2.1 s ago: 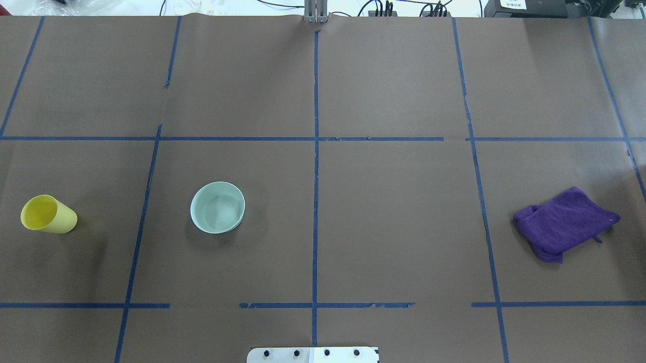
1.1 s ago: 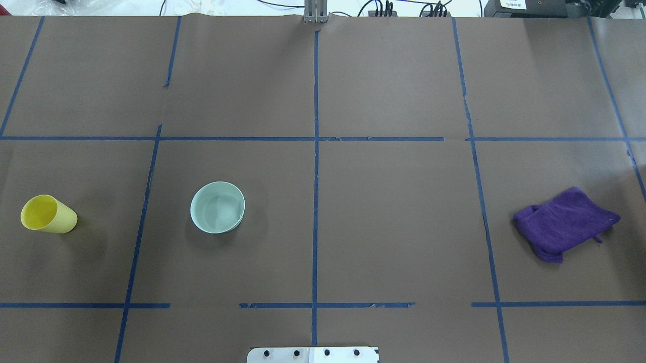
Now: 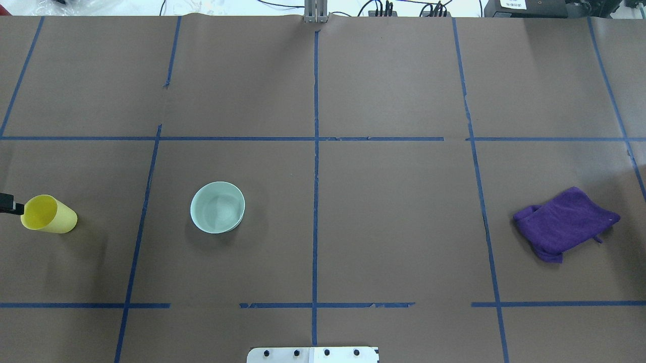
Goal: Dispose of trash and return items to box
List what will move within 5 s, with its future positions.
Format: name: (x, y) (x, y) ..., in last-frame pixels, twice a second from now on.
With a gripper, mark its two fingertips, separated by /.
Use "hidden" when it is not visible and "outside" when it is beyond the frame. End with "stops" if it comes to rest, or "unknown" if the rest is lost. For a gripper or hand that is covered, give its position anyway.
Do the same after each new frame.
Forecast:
yellow cup: (48, 215) (48, 215) (49, 215) (49, 216) (42, 203) (23, 182) (0, 156) hidden hidden hidden hidden
purple cloth: (564, 224) (564, 224) (564, 224) (564, 224) (564, 224) (564, 224) (564, 224) (564, 224) (564, 224) (566, 221) (577, 213)
robot's left gripper: outside/(21, 209) outside/(36, 211) (17, 220)/(46, 215) (38, 219)/(41, 218) (33, 208)/(34, 207) (9, 186)/(11, 186) outside outside outside outside outside
robot's right gripper: outside outside outside outside outside (596, 164)/(633, 165) (545, 211)/(580, 206) (524, 244)/(558, 232) (527, 249)/(561, 236) (541, 240)/(554, 235) (562, 226)/(565, 226)

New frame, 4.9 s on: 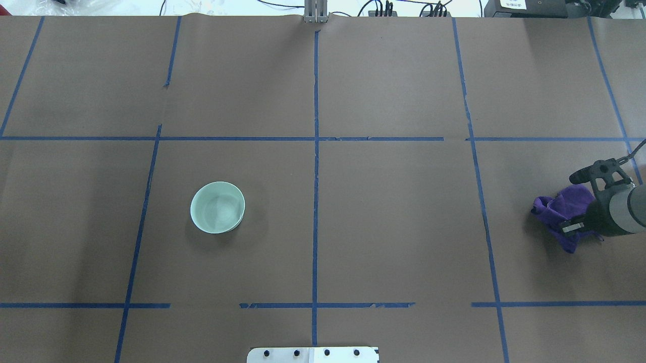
purple cloth: (575, 216) (589, 195) (599, 181) hidden hidden hidden hidden hidden hidden hidden hidden
robot's left gripper: outside outside outside outside outside outside outside outside/(0, 124) (48, 150)/(84, 148) (113, 180)/(149, 174) (142, 206)/(177, 200)
robot's right gripper: (560, 228)/(562, 228) (590, 208)/(592, 207) outside outside outside outside outside outside outside outside outside

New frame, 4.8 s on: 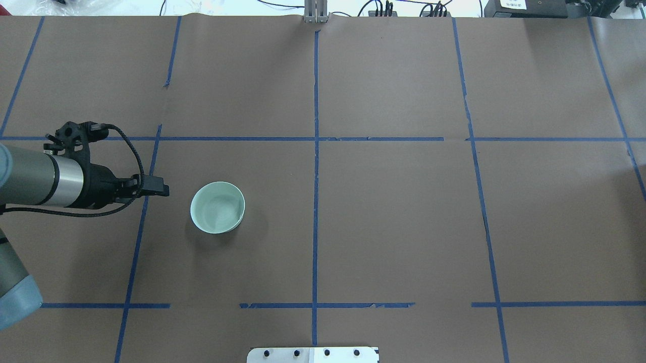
pale green bowl: (217, 208) (217, 208) (217, 208) (218, 206) (214, 197) (181, 159) (141, 143) (71, 123) hidden hidden hidden
robot's left gripper: (132, 196)/(167, 191) (164, 209)/(200, 202) (179, 211)/(211, 205) (193, 212)/(202, 210) (195, 206)/(197, 206) (159, 165)/(160, 164) (120, 147)/(121, 147) (54, 124)/(55, 124) outside outside outside

